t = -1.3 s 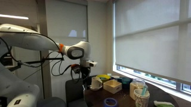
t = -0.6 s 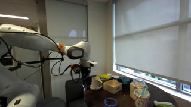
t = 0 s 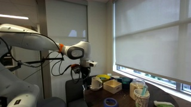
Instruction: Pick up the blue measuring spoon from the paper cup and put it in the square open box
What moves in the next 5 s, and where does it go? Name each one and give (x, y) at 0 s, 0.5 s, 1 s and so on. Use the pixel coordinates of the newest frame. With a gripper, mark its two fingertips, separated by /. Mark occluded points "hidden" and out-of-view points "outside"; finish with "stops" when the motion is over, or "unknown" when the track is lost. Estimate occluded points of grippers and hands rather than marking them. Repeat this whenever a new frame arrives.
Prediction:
gripper: (88, 89)/(85, 84) (88, 89)/(85, 84) (88, 89)/(85, 84) (88, 89)/(85, 84) (88, 89)/(85, 84) (93, 86)/(90, 82) (112, 76)/(107, 71) (128, 85)/(119, 80) (135, 87)/(125, 81) (147, 88)/(134, 83) (153, 90)/(140, 85)

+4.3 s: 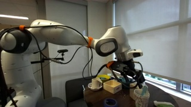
blue measuring spoon: (143, 96) (143, 96) (143, 96) (143, 96) (143, 96) (143, 96) (143, 96) (143, 96) (144, 96) (141, 93) (133, 85)
gripper: (141, 88)/(128, 82) (150, 90)/(137, 85) (152, 89)/(140, 84) (149, 88)/(136, 83) (149, 89)/(135, 84) (149, 88)/(135, 84) (148, 91)/(135, 87) (149, 90)/(138, 87) (150, 90)/(141, 88) (145, 88)/(142, 87) (142, 75)/(139, 75)

